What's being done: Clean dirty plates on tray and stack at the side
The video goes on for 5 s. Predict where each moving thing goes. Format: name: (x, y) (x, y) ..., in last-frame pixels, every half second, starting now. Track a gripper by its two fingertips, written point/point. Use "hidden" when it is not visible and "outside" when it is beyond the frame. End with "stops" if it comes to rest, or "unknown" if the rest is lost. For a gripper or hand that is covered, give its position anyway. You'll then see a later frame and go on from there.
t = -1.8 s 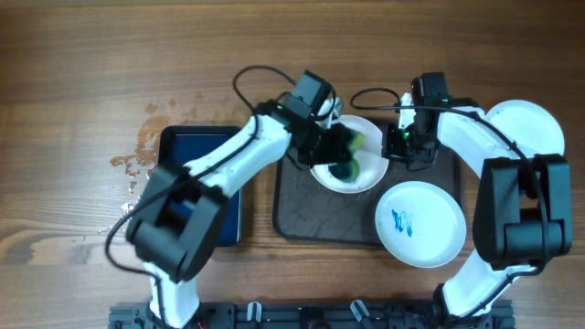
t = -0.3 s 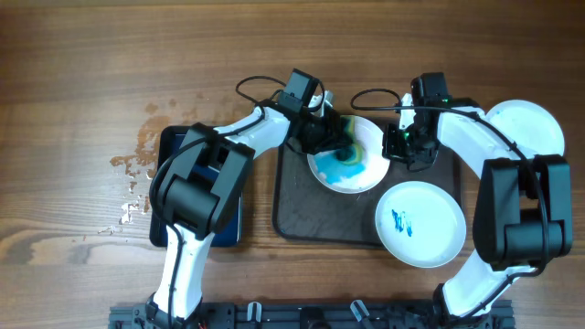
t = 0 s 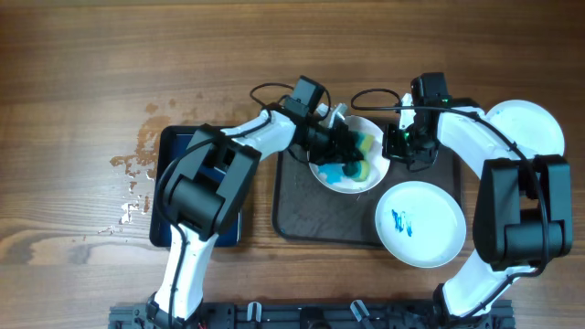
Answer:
green and yellow sponge: (359, 156) (324, 155) (327, 146) (346, 140) (335, 143) (312, 129) (260, 128) (231, 134) stops
white plate with blue smear: (349, 154) (347, 154) (348, 148) (351, 149) (349, 151) (348, 150) (360, 130) (373, 109) (381, 104) (388, 107) (385, 115)
robot's left gripper: (362, 160)/(362, 160) (325, 154)/(325, 154) (322, 135)/(322, 135) (373, 159)/(373, 159) (318, 141)/(318, 141) (325, 140)/(325, 140) (229, 130)/(230, 130) (229, 125)/(229, 125) stops
robot's right gripper: (387, 155)/(387, 155) (386, 156)/(386, 156) (387, 155)/(387, 155) (390, 155)/(390, 155) (386, 154)/(386, 154) (387, 154)/(387, 154) (399, 133)/(399, 133) (415, 113)/(416, 113) (435, 92)/(436, 92) (434, 99)/(434, 99) (412, 90)/(412, 90)

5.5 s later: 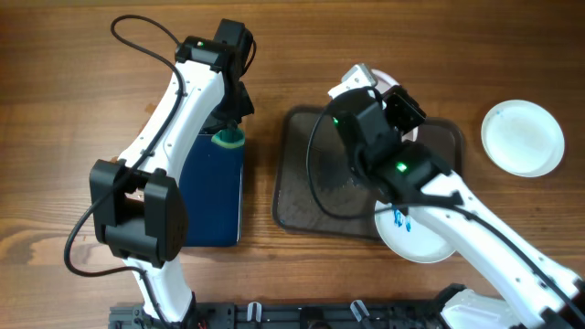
green and yellow sponge: (229, 132) (229, 133) (230, 132) (230, 132) (230, 132) (230, 132) (231, 132) (231, 132) (232, 130) (236, 126) (237, 123)
white plate with blue smear: (390, 111) (399, 86) (408, 72) (400, 86) (400, 91) (425, 96) (477, 107) (511, 130) (522, 137) stops
robot's left gripper: (226, 125)/(226, 124) (227, 125)/(227, 125) (228, 125)/(228, 125) (228, 125)/(228, 125) (228, 125)/(228, 125) (228, 125)/(228, 125) (228, 126)/(229, 125) (229, 124)/(229, 124) (229, 124)/(229, 124) (231, 119)/(231, 119) (237, 115)/(237, 115)
robot's right gripper: (401, 90)/(401, 89) (414, 73)/(415, 73) (398, 54)/(398, 54) (394, 54)/(394, 54) (390, 53)/(390, 53) (404, 102)/(404, 102) (556, 165)/(556, 166) (551, 169)/(552, 172) (452, 119)/(469, 136) (434, 175)/(455, 188) (439, 151)/(462, 161)

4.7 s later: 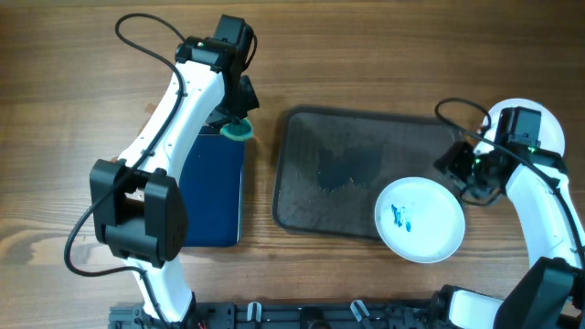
robot's right gripper: (436, 162)/(454, 176) (434, 146)/(455, 152) (450, 145)/(469, 157) (423, 157)/(444, 174) (443, 137)/(468, 143) (464, 146)/(503, 155) (457, 179)/(490, 200) (445, 202)/(462, 217) (449, 209)/(467, 224) (461, 188)/(478, 203) (452, 171)/(474, 175)

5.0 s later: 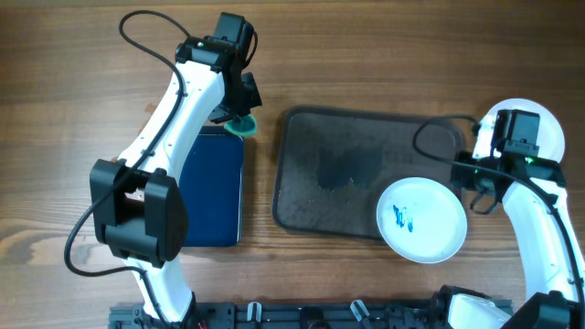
green and yellow sponge: (240, 121) (241, 119) (241, 120) (240, 121) (240, 120) (240, 120) (241, 119) (241, 117) (262, 118) (300, 127) (336, 143)
white plate with blue marks: (421, 219) (421, 219) (421, 219) (407, 197) (402, 188) (400, 186) (400, 186) (400, 186) (374, 171) (345, 162) (329, 163)
robot's left gripper: (240, 112)/(240, 112) (241, 108)/(241, 108) (240, 112)/(240, 112) (240, 113)/(240, 113) (239, 114)/(240, 114) (241, 109)/(241, 109) (241, 109)/(241, 109) (241, 108)/(241, 108) (241, 110)/(241, 110) (325, 133)/(325, 133) (338, 135)/(338, 135)
robot's right gripper: (452, 171)/(474, 175) (395, 187)/(395, 188) (411, 197)/(411, 197) (380, 172)/(380, 172) (399, 134)/(426, 139) (418, 168)/(447, 173) (410, 150)/(433, 151) (419, 168)/(443, 171) (422, 177)/(423, 177) (374, 162)/(375, 162) (362, 169)/(362, 169)

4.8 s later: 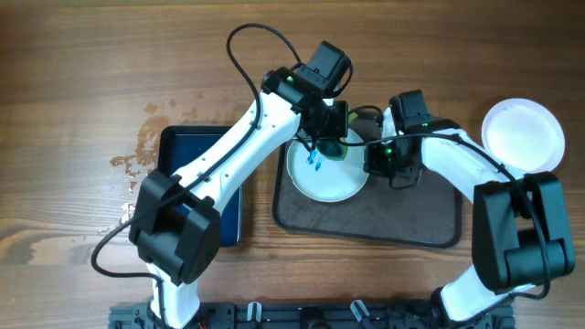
green and yellow sponge: (335, 140) (337, 147) (339, 155) (342, 163) (345, 171) (328, 167) (325, 166) (317, 165) (314, 163) (311, 160) (297, 156)
robot's left gripper: (336, 135)/(336, 135) (340, 134)/(340, 134) (337, 156)/(337, 156) (341, 159)/(341, 159) (372, 176)/(372, 176) (327, 167)/(327, 167) (325, 165)/(325, 165) (314, 165)/(314, 165) (300, 162)/(301, 162) (348, 162)/(349, 162) (283, 153)/(283, 153)
robot's right gripper: (366, 167)/(366, 168) (358, 167)/(358, 167) (363, 174)/(364, 174) (380, 171)/(381, 171) (383, 170)/(383, 170) (381, 169)/(381, 169) (354, 168)/(363, 171) (355, 170)/(356, 170) stops

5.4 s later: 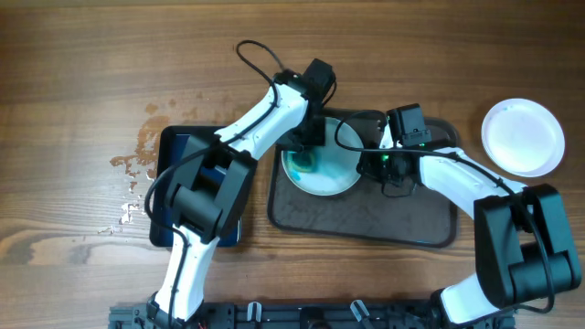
green and yellow sponge: (303, 154) (341, 171) (318, 162) (295, 153) (271, 144) (251, 141) (235, 135) stops
white plate with blue marks: (323, 156) (323, 158) (329, 157) (336, 155) (343, 154) (400, 140) (402, 122) (397, 112) (390, 114) (383, 120) (377, 125)
robot's left gripper: (308, 152)/(308, 152) (342, 172)/(342, 172) (281, 152)/(281, 152) (279, 147)/(279, 147) (265, 134)/(266, 134) (251, 133)/(252, 132) (235, 127)/(235, 127) stops
robot's right gripper: (359, 169)/(359, 169) (360, 169)/(360, 169) (354, 169)/(354, 169) (354, 170)/(354, 170) (385, 156)/(385, 156) (442, 129)/(442, 129) (413, 102)/(413, 102) (406, 100)/(407, 99) (399, 91)/(399, 91) (435, 87)/(435, 87) (414, 113)/(414, 113)

